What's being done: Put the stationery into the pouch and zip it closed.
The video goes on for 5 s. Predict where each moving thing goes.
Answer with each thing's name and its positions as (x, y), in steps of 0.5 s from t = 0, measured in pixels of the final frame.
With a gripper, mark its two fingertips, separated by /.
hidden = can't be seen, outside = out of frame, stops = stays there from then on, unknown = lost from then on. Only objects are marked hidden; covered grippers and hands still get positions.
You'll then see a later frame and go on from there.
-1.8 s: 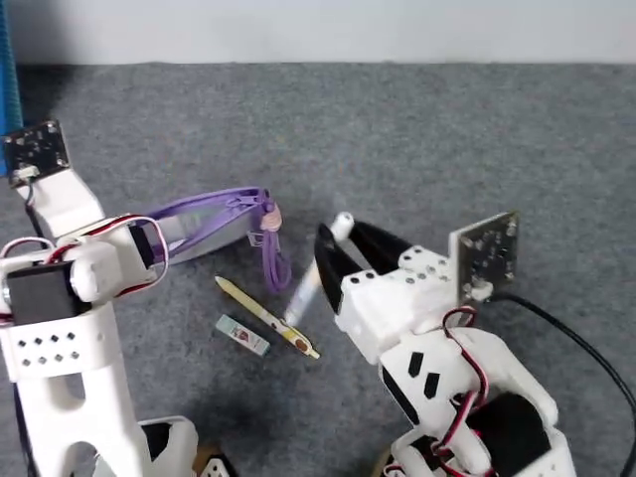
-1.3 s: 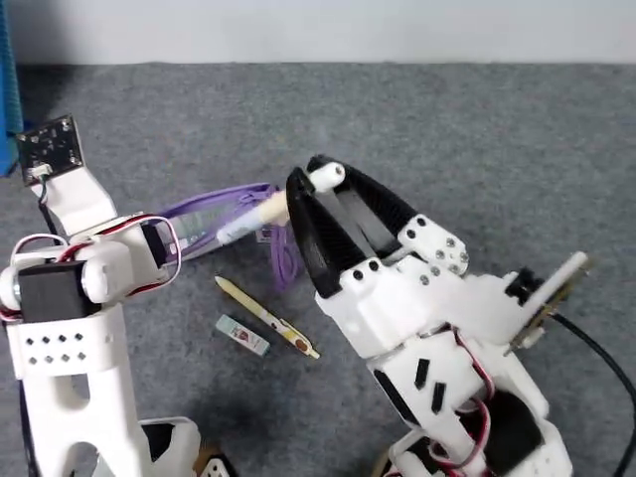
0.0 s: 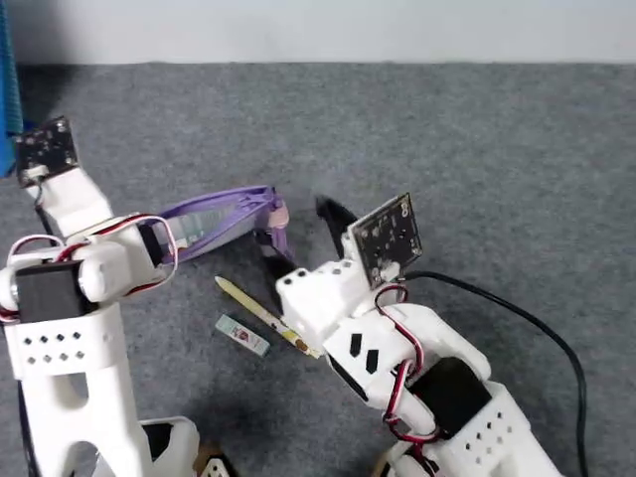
yellow pen: (267, 317) (267, 317) (270, 315) (292, 310) (337, 322) (364, 330) hidden (375, 334) (352, 322) (288, 266) (245, 218)
left gripper: (158, 236)/(164, 244) (142, 236)/(148, 245) (142, 236)/(148, 245) (142, 236)/(148, 245) (142, 236)/(148, 245) (142, 236)/(148, 245) (142, 236)/(148, 245) (142, 236)/(148, 245) (142, 236)/(148, 245) (145, 236)/(151, 245) (150, 236)/(156, 245)
right gripper: (256, 232)/(318, 197) (285, 312)/(320, 288) (283, 337)/(308, 319) (297, 332)/(309, 326) (335, 331)/(347, 325) (351, 324)/(371, 314) (342, 307)/(367, 294) (346, 292)/(358, 287) (321, 285)/(338, 275) (258, 243)/(282, 228) (219, 194)/(247, 177)

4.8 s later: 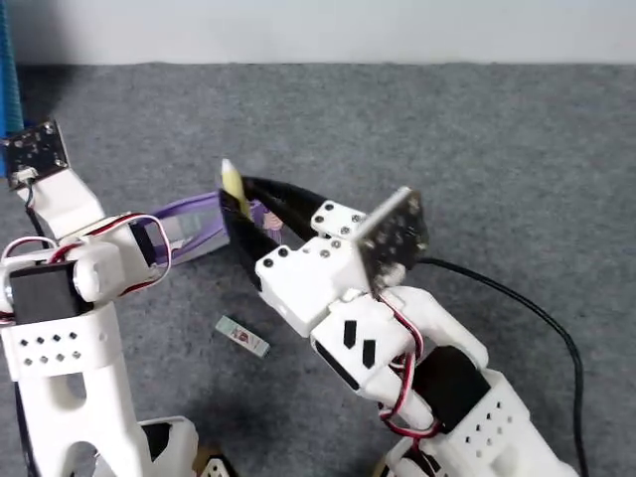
purple mesh zip pouch: (204, 227) (204, 227) (204, 227) (197, 228) (180, 230) (170, 232) stops
left gripper: (150, 236)/(156, 245) (150, 236)/(156, 245) (150, 236)/(156, 245) (143, 236)/(149, 245) (124, 235)/(130, 244) (113, 235)/(119, 243) stops
right gripper: (221, 190)/(243, 178) (217, 200)/(253, 176) (214, 210)/(262, 173) (219, 244)/(269, 203) (237, 313)/(274, 281) (241, 349)/(263, 327) (245, 353)/(262, 335) (251, 360)/(269, 343) (257, 364)/(274, 350) (295, 361)/(312, 347) (318, 356)/(337, 342)

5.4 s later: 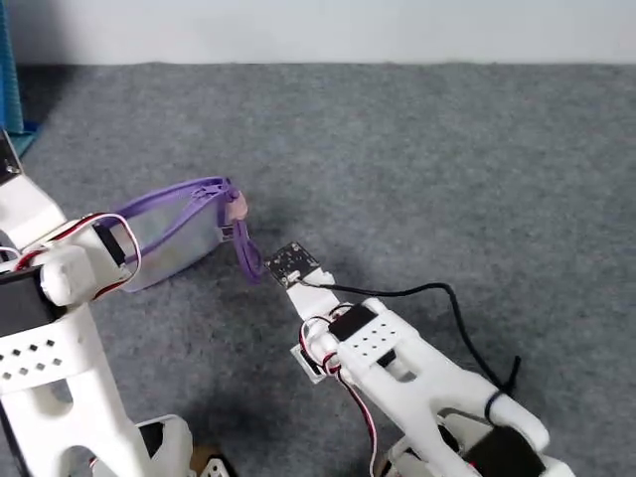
purple mesh zip pouch: (170, 232) (170, 232) (182, 229) (190, 226) (196, 224) (196, 222) (196, 222) (195, 224) (192, 224) (189, 225) (186, 220)
mint green eraser: hidden hidden (287, 305) (236, 249) (196, 202) (197, 194) (195, 206) (193, 219) hidden hidden hidden
left gripper: (114, 238)/(120, 247) (114, 238)/(120, 247) (130, 238)/(136, 247) (140, 236)/(145, 245) (147, 235)/(153, 243) (148, 235)/(154, 243) (148, 235)/(154, 243) (146, 235)/(152, 244) (144, 235)/(150, 244) stops
right gripper: (311, 355)/(330, 341) (314, 351)/(332, 337) (265, 303)/(291, 284) (216, 247)/(240, 227) (178, 200)/(200, 180) (180, 193)/(202, 171) (230, 183)/(271, 155) (269, 181)/(325, 151) (257, 192)/(306, 168) (245, 203)/(288, 185) (238, 185)/(260, 172)

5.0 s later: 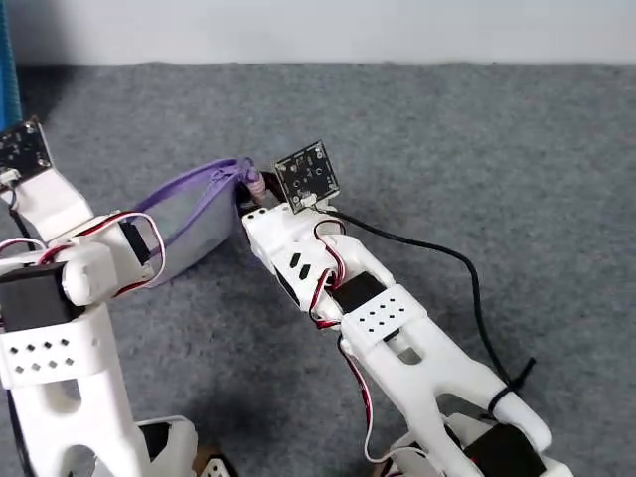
purple mesh zip pouch: (186, 220) (192, 226) (244, 229) (296, 233) (312, 235) (320, 236) (328, 237) (330, 237) (325, 235) (316, 230) (305, 231)
left gripper: (139, 236)/(145, 244) (144, 237)/(150, 246) (222, 222)/(243, 248) (300, 207)/(335, 249) (301, 220)/(345, 270) (283, 241)/(335, 295) (264, 262)/(324, 321) (276, 258)/(327, 305) (284, 255)/(319, 287) (285, 258)/(302, 273) (275, 260)/(287, 270)
right gripper: (238, 185)/(260, 172) (272, 203)/(294, 192) (291, 256)/(312, 246) (310, 308)/(329, 299) (318, 307)/(338, 298) (324, 292)/(344, 284) (329, 277)/(350, 269) (330, 274)/(351, 266) (347, 261)/(365, 251) (376, 239)/(390, 227) (374, 245)/(390, 237)

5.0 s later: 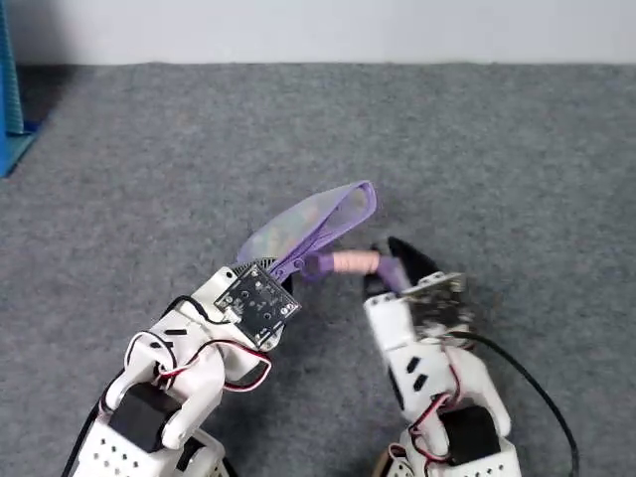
purple mesh zip pouch: (305, 231) (305, 231) (305, 231) (303, 232) (302, 234) (301, 238) (300, 242) (304, 253) (311, 288) (313, 316) (313, 316)
white pastel pen: hidden hidden hidden hidden hidden hidden hidden (281, 259) (296, 287) (308, 309) (308, 309)
yellow pen: hidden hidden hidden hidden hidden hidden hidden (264, 263) (282, 292) (297, 314) (297, 314)
mint green eraser: hidden hidden hidden hidden hidden hidden hidden (246, 269) (254, 285) (259, 296) (259, 296)
green and white glue stick: hidden hidden hidden hidden hidden hidden hidden (261, 234) (266, 241) (270, 247) (270, 247)
orange and black marker: hidden hidden hidden hidden hidden hidden hidden (292, 253) (307, 278) (318, 298) (318, 298)
left gripper: (275, 260)/(287, 270) (275, 260)/(287, 270) (275, 260)/(287, 270) (279, 263)/(289, 273) (282, 266)/(291, 275) (282, 270)/(291, 278) (281, 274)/(289, 282) (267, 273)/(306, 301) (249, 266)/(322, 310) (222, 259)/(271, 283) (175, 268)/(184, 270)
right gripper: (374, 245)/(390, 237) (312, 300)/(355, 257) (288, 319)/(323, 280) (322, 283)/(350, 256) (355, 246)/(377, 232) (383, 228)/(403, 220) (407, 221)/(429, 215) (411, 234)/(453, 226) (391, 260)/(451, 248) (396, 267)/(438, 258) (426, 278)/(436, 276)

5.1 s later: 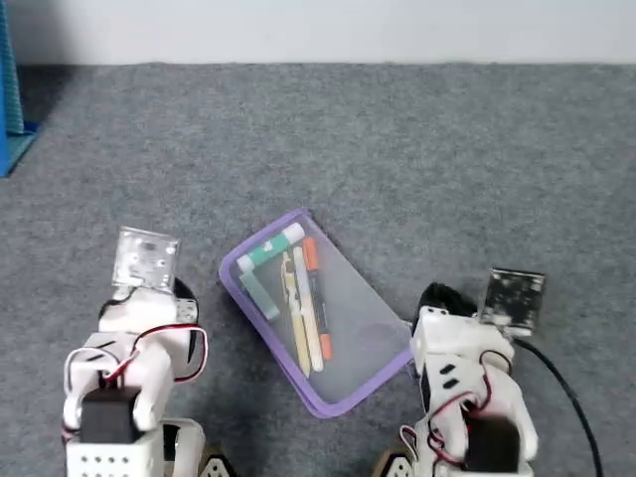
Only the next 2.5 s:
green and white glue stick: (270, 247) (270, 247) (270, 247) (276, 245) (285, 242) (285, 242)
left gripper: (169, 275)/(177, 276) (187, 296)/(195, 298) (181, 293)/(189, 294) stops
right gripper: (428, 286)/(436, 283) (418, 308)/(426, 306) (418, 301)/(426, 299) (420, 322)/(428, 320) (421, 344)/(429, 342) (421, 344)/(429, 342)

